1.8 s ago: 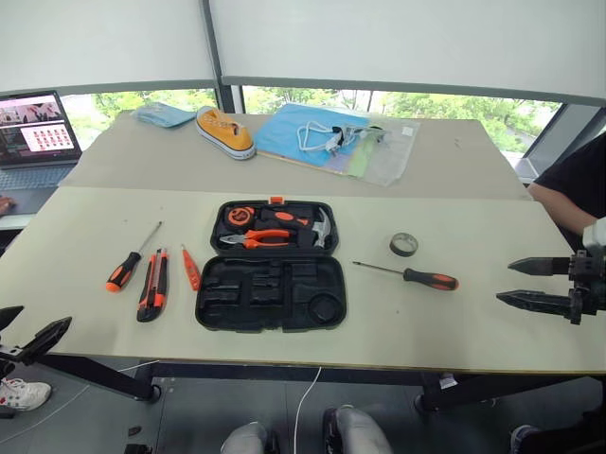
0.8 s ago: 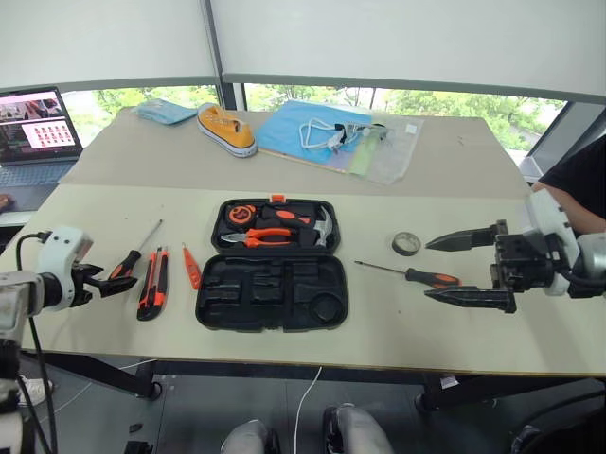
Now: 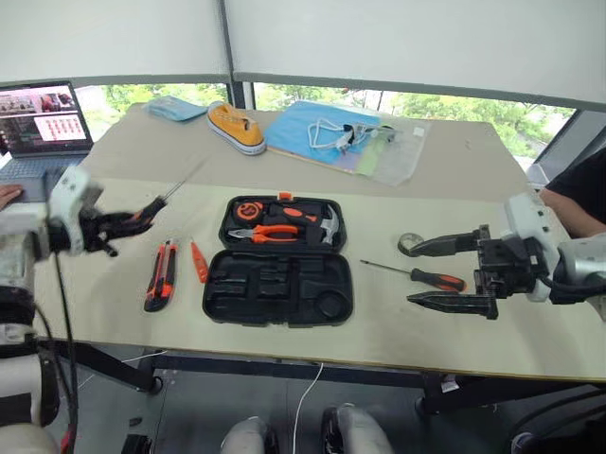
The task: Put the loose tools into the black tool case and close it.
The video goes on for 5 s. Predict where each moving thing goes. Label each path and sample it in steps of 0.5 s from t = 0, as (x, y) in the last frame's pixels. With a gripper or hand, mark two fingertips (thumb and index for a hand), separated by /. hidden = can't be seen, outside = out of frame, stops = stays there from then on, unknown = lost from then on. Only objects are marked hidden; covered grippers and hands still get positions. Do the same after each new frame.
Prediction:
short black and orange screwdriver: (158, 204) (251, 246) (268, 258) (269, 258) (269, 259) (269, 260) (268, 260) (267, 259) stops
long black and orange screwdriver: (420, 275) (418, 274) (420, 275) (422, 275) (422, 275) (422, 275) (421, 271) (418, 266) (357, 267) (297, 268) (293, 270)
left gripper: (145, 216)/(153, 224) (231, 244)/(237, 256) (245, 253)/(250, 266) (260, 238)/(263, 253) (270, 228)/(271, 250) (277, 222)/(277, 251) (285, 231)/(284, 269) (292, 247)/(291, 291) (253, 249)/(257, 292) (214, 252)/(223, 292) (217, 248)/(226, 289)
right gripper: (409, 251)/(406, 298) (400, 252)/(392, 297) (400, 250)/(389, 294) (400, 249)/(388, 293) (419, 255)/(405, 296) (442, 263)/(425, 300) (443, 266)/(427, 294) (429, 268)/(419, 283) (373, 264)/(368, 280) (317, 261)/(317, 278) (308, 260)/(308, 281)

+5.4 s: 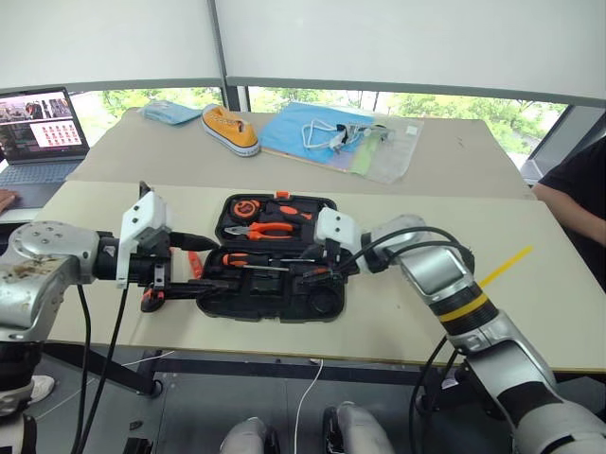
orange voltage tester pen: (194, 262) (193, 262) (191, 262) (189, 262) (196, 260) (196, 259) (201, 258) (195, 254) (220, 246) (243, 266) (248, 273)
left gripper: (220, 246)/(229, 287) (182, 269)/(199, 301) (134, 297)/(161, 319) (85, 325)/(122, 338) (147, 260)/(169, 265) (189, 238)/(206, 249) (200, 238)/(215, 251) (195, 243)/(209, 249) (216, 243)/(223, 250) (237, 261)/(236, 271) (242, 266)/(239, 277)
right gripper: (300, 257)/(301, 281) (309, 258)/(309, 280) (323, 254)/(324, 288) (336, 251)/(339, 295) (338, 251)/(333, 293) (341, 253)/(332, 295) (344, 252)/(333, 295) (350, 249)/(337, 291) (358, 260)/(347, 302) (363, 273)/(352, 316) (365, 271)/(351, 314)
human hand: (8, 201)/(20, 196) (7, 201)/(19, 196) (6, 201)/(17, 196) (5, 201)/(16, 196) (15, 196)/(28, 188) (13, 195)/(27, 188) (21, 194)/(35, 187) (20, 195)/(34, 189) (17, 194)/(30, 188) (20, 192)/(34, 186) (23, 191)/(37, 183)

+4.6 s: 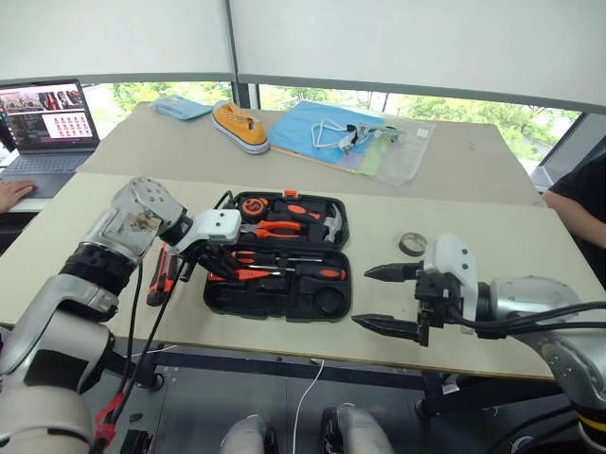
orange voltage tester pen: (244, 274) (249, 272) (255, 270) (259, 270) (258, 270) (257, 270) (250, 272) (252, 272) (255, 271) stops
orange and black utility knife: (165, 271) (168, 270) (168, 269) (172, 267) (172, 268) (171, 268) (164, 272) (165, 272) (175, 268) (205, 256) (246, 265)
left gripper: (239, 268)/(236, 278) (243, 266)/(240, 277) (252, 246)/(241, 275) (252, 254)/(253, 261) (261, 265)/(259, 271) (265, 267)/(263, 272) (174, 258)/(197, 274) (159, 265)/(188, 273) (173, 265)/(195, 266) (201, 253)/(214, 264) (239, 255)/(248, 279)
right gripper: (364, 274)/(351, 318) (365, 270)/(350, 313) (365, 270)/(350, 312) (367, 268)/(352, 308) (364, 265)/(350, 306) (362, 266)/(348, 306) (347, 249)/(335, 290) (334, 250)/(326, 293) (328, 256)/(322, 301) (339, 261)/(332, 304) (350, 264)/(341, 307)
human hand: (21, 192)/(35, 185) (24, 190)/(37, 183) (23, 188)/(35, 181) (30, 186)/(43, 178) (27, 187)/(39, 179) (25, 188)/(37, 180) (18, 194)/(32, 187) (21, 193)/(35, 186) (26, 190)/(40, 183) (30, 188)/(43, 180) (31, 185)/(44, 178)

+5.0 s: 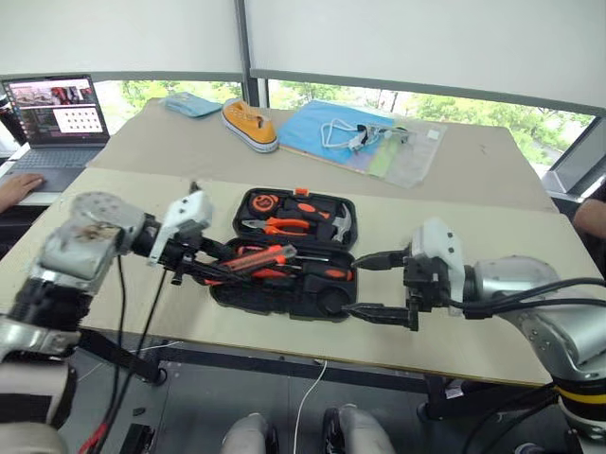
orange and black utility knife: (246, 265) (267, 283) (267, 290) (270, 295) stops
left gripper: (239, 255)/(248, 279) (259, 271)/(253, 289) (258, 279)/(248, 297) (256, 262)/(241, 288) (259, 285)/(255, 288) (267, 284)/(263, 288) (264, 281)/(261, 285) (266, 285)/(262, 289) (266, 282)/(262, 286) stops
right gripper: (350, 264)/(341, 307) (366, 271)/(350, 315) (368, 272)/(351, 315) (363, 272)/(347, 315) (361, 270)/(345, 312) (363, 270)/(346, 311) (363, 270)/(346, 311) (363, 271)/(347, 312) (366, 271)/(350, 313) stops

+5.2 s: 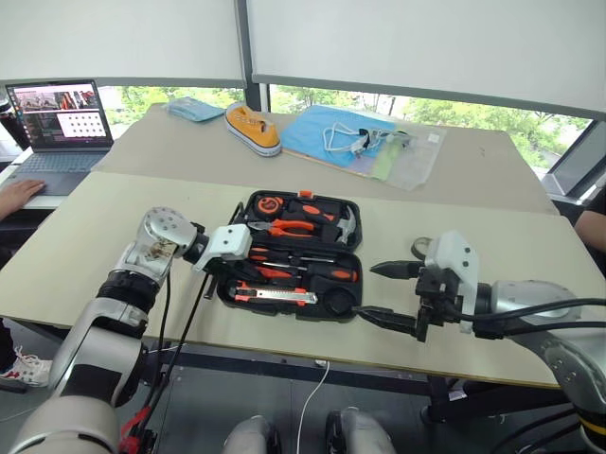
short black and orange screwdriver: (281, 256) (283, 255) (286, 255) (286, 255) (277, 255) (277, 255) (278, 255) (279, 255) (280, 254) (297, 262) (314, 272)
long black and orange screwdriver: (311, 270) (312, 270) (315, 270) (315, 270) (308, 270) (308, 270) (308, 269) (309, 269) (311, 269) (329, 276) (348, 287)
orange voltage tester pen: (265, 271) (267, 270) (270, 270) (270, 271) (261, 270) (261, 270) (261, 271) (263, 271) (264, 270) (282, 279) (300, 290)
orange and black utility knife: (274, 295) (276, 294) (277, 293) (277, 294) (270, 295) (270, 295) (269, 295) (270, 294) (272, 293) (291, 303) (312, 315)
roll of black tape: (425, 249) (427, 249) (429, 250) (429, 250) (422, 247) (413, 241) (373, 257) (356, 278) (339, 300) (361, 309) (384, 320)
black tool case: (292, 255) (294, 255) (296, 256) (296, 256) (289, 255) (289, 255) (288, 255) (289, 255) (291, 254) (310, 261) (330, 271)
left gripper: (267, 280)/(264, 284) (264, 283)/(261, 287) (268, 280)/(264, 285) (273, 210)/(266, 253) (287, 236)/(294, 281) (280, 243)/(283, 288) (256, 255)/(249, 286) (221, 255)/(218, 273) (187, 255)/(187, 260) (224, 263)/(223, 269) (258, 272)/(257, 278)
right gripper: (369, 269)/(351, 308) (369, 267)/(352, 305) (369, 267)/(351, 305) (429, 255)/(409, 288) (417, 241)/(395, 261) (406, 238)/(399, 246) (379, 243)/(375, 251) (378, 248)/(375, 254) (376, 253)/(376, 257) (386, 277)/(386, 282) (405, 295)/(405, 301)
human hand: (32, 191)/(45, 184) (35, 188)/(48, 181) (43, 189)/(57, 182) (34, 187)/(47, 180) (26, 192)/(39, 185) (26, 191)/(40, 184) (27, 192)/(40, 186) (30, 192)/(43, 185) (33, 191)/(46, 184) (40, 187)/(55, 180) (44, 185)/(59, 177)

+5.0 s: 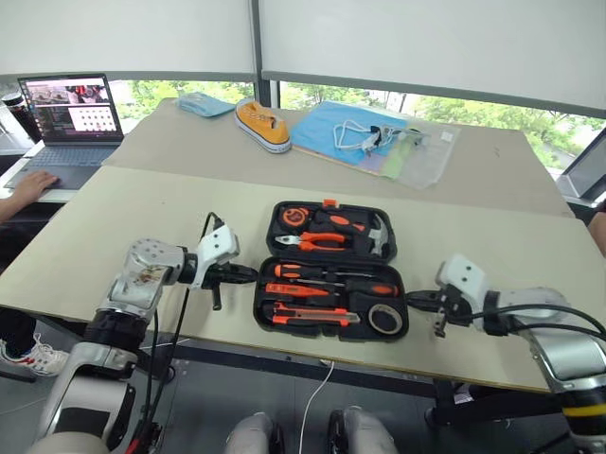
short black and orange screwdriver: (314, 272) (314, 274) (314, 276) (312, 277) (317, 259) (320, 242) hidden hidden hidden hidden hidden
long black and orange screwdriver: (348, 287) (348, 289) (348, 292) (347, 293) (351, 273) (354, 254) (342, 265) hidden hidden hidden hidden
orange voltage tester pen: (300, 290) (299, 293) (298, 295) (296, 296) (303, 277) (307, 259) (297, 262) hidden hidden hidden hidden
orange and black utility knife: (312, 315) (310, 318) (309, 321) (307, 323) (313, 302) (317, 282) (303, 283) hidden hidden hidden hidden
roll of black tape: (384, 320) (384, 324) (383, 328) (381, 330) (384, 307) (385, 288) (369, 295) hidden hidden hidden hidden
black tool case: (330, 271) (330, 274) (329, 276) (328, 277) (333, 251) (338, 227) (327, 257) (329, 271) (339, 273) (360, 275) (356, 274)
left gripper: (258, 272)/(257, 278) (265, 257)/(265, 262) (273, 241)/(273, 246) (276, 227)/(276, 233) (276, 207)/(276, 213) (276, 185)/(276, 191) (248, 214)/(260, 227) (215, 223)/(231, 238) (290, 218)/(291, 223) (301, 248)/(301, 253) (330, 271)/(329, 277)
right gripper: (405, 295)/(405, 301) (397, 276)/(397, 281) (388, 256)/(388, 262) (384, 238)/(384, 244) (394, 216)/(396, 224) (405, 196)/(408, 202) (408, 246)/(401, 257) (416, 300)/(403, 319) (373, 327)/(373, 332) (403, 296)/(403, 301) (394, 311)/(394, 316)
human hand: (44, 185)/(59, 177) (38, 186)/(53, 178) (33, 187)/(47, 179) (30, 190)/(44, 183) (33, 188)/(47, 180) (33, 184)/(46, 176) (32, 194)/(46, 186) (41, 189)/(54, 181) (42, 181)/(54, 171) (44, 182)/(58, 173) (46, 187)/(61, 179)

